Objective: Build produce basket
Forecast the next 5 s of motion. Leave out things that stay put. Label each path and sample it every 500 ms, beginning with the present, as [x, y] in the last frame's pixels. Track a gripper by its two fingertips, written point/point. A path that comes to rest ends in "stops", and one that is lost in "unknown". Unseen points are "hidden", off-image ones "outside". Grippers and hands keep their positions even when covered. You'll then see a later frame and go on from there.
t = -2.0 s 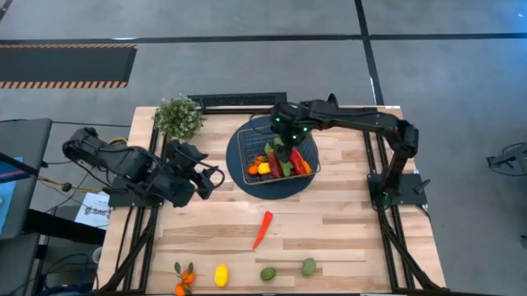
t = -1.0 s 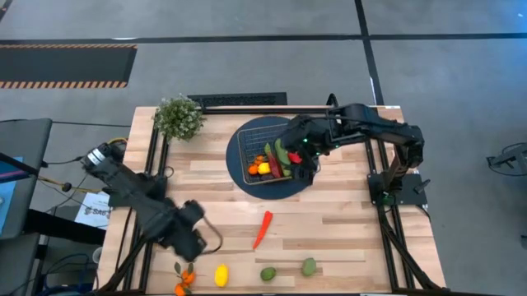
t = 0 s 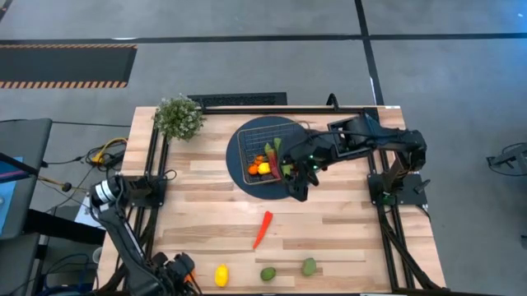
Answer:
leafy tangerine sprig: [184, 281] [186, 281] [201, 254] [217, 227] [240, 169] [254, 148] stops
robot's left gripper: [178, 275]/[186, 284] [183, 276]/[190, 283] [190, 278]/[190, 278] [211, 231]/[211, 231] [232, 155]/[232, 155] [254, 135]/[254, 135] [256, 144]/[256, 144] [255, 144]/[256, 147] [241, 142]/[243, 150] [205, 160]/[210, 168] [196, 177]/[201, 185]
robot's right gripper: [275, 183]/[279, 164] [276, 185]/[279, 166] [276, 186]/[280, 166] [276, 180]/[280, 161] [283, 161]/[289, 144] [285, 147]/[293, 131] [281, 147]/[289, 131] [280, 146]/[289, 131] [289, 154]/[297, 138] [291, 185]/[297, 167] [273, 222]/[289, 213]

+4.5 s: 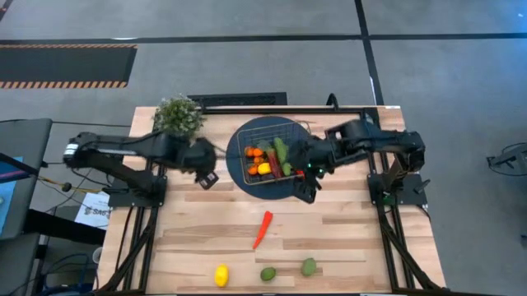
orange carrot: [263, 229] [263, 229] [263, 229] [264, 230] [269, 236] [269, 236] [270, 232] [281, 198] [303, 151] [307, 146] [300, 155]
robot's left gripper: [205, 160]/[210, 168] [196, 177]/[201, 185] [198, 184]/[200, 193] [197, 187]/[199, 196] [198, 187]/[200, 197] [199, 188]/[201, 197] [199, 188]/[201, 198] [201, 189]/[203, 198] [205, 185]/[209, 193] [205, 180]/[211, 187] [205, 180]/[211, 187]
robot's right gripper: [291, 185]/[297, 167] [273, 222]/[289, 213] [260, 235]/[277, 233] [255, 216]/[271, 215] [265, 224]/[281, 222] [260, 230]/[276, 229] [263, 230]/[267, 228] [268, 195]/[272, 193] [300, 132]/[304, 130] [298, 140]/[301, 138] [292, 144]/[295, 143]

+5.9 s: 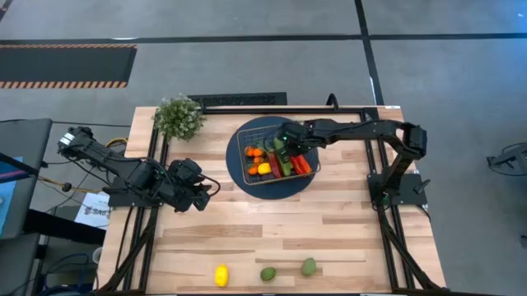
orange carrot: [301, 158] [298, 157] [296, 160] [293, 163] stops
large yellow lemon: [221, 275] [221, 275] [221, 275] [221, 275] [221, 275] [221, 275] [221, 275] [221, 275] [222, 275] [231, 274] [236, 274]
robot's left gripper: [205, 180]/[211, 186] [205, 180]/[211, 186] [205, 181]/[211, 187] [205, 181]/[211, 187] [205, 179]/[211, 185] [201, 194]/[207, 199] [188, 234]/[195, 239] [204, 262]/[213, 264] [205, 271]/[217, 274] [221, 271]/[234, 272] [225, 276]/[238, 278]
robot's right gripper: [291, 149]/[294, 148] [288, 154]/[291, 152] [285, 159]/[288, 157] [281, 161]/[290, 155] [270, 146]/[279, 137] [285, 135]/[292, 123] [294, 134]/[301, 121] [296, 127]/[302, 114] [294, 134]/[300, 120] [296, 132]/[300, 117] [297, 127]/[301, 112]

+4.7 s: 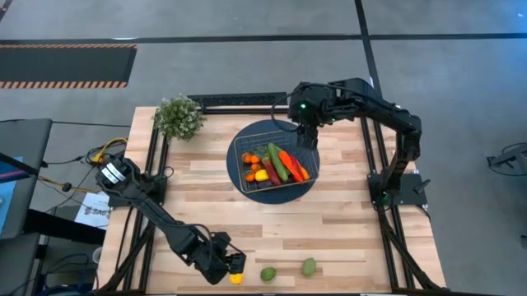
large yellow lemon: [236, 274] [236, 274] [236, 271] [239, 256] [245, 231] [250, 206] [249, 159] [249, 145] [255, 157] [256, 162] hidden
robot's left gripper: [230, 269]/[242, 270] [227, 275]/[240, 276] [232, 270]/[245, 271] [230, 268]/[243, 268] [235, 264]/[240, 264] [253, 222]/[258, 224] [246, 155]/[250, 159] [249, 146]/[250, 151] [256, 159]/[256, 164] [257, 158]/[258, 168] [253, 156]/[258, 175]
robot's right gripper: [297, 130]/[300, 115] [297, 128]/[301, 113] [298, 128]/[300, 113] [298, 128]/[300, 113] [298, 128]/[300, 113] [298, 128]/[300, 113] [297, 128]/[301, 113] [291, 130]/[299, 118] [286, 136]/[295, 125] [287, 140]/[295, 129] [292, 159]/[298, 146]

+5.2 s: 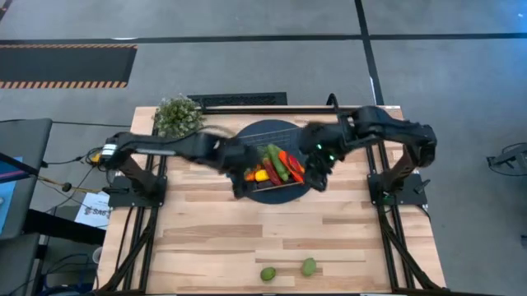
pale green fruit: [309, 266] hidden hidden hidden hidden hidden hidden hidden hidden hidden [286, 164]
robot's left gripper: [246, 162]/[253, 183] [225, 176]/[235, 199] [222, 189]/[226, 215] [221, 193]/[224, 220] [222, 191]/[224, 218] [223, 191]/[224, 218] [223, 191]/[224, 218] [222, 191]/[225, 217] [221, 180]/[235, 201] [221, 175]/[238, 193] [221, 176]/[237, 195]
robot's right gripper: [301, 176]/[305, 162] [328, 230]/[336, 222] [301, 268]/[314, 264] [304, 266]/[318, 265] [308, 267]/[321, 269] [300, 265]/[313, 267] [297, 263]/[304, 263] [297, 188]/[303, 185] [284, 154]/[289, 150] [280, 163]/[283, 158] [273, 163]/[280, 147]

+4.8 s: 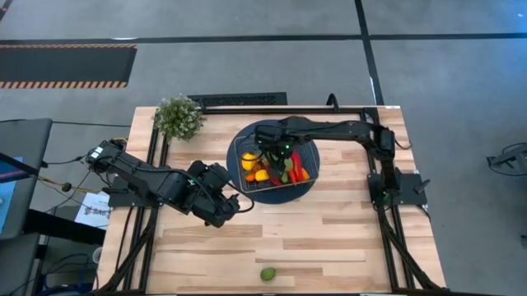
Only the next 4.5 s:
robot's left gripper: [221, 175]/[238, 194] [223, 181]/[235, 203] [220, 188]/[226, 213] [218, 196]/[221, 223] [222, 209]/[229, 235] [246, 238]/[252, 261] [243, 237]/[252, 257] [241, 241]/[247, 263] [234, 234]/[240, 257] [236, 229]/[243, 251]
robot's right gripper: [275, 167]/[281, 153] [269, 165]/[276, 148] [273, 225]/[282, 208] [261, 271]/[268, 262] [262, 270]/[265, 262] [318, 254]/[321, 247] [316, 250]/[319, 242] [286, 269]/[287, 267] [279, 280]/[279, 280] [275, 287]/[276, 287]

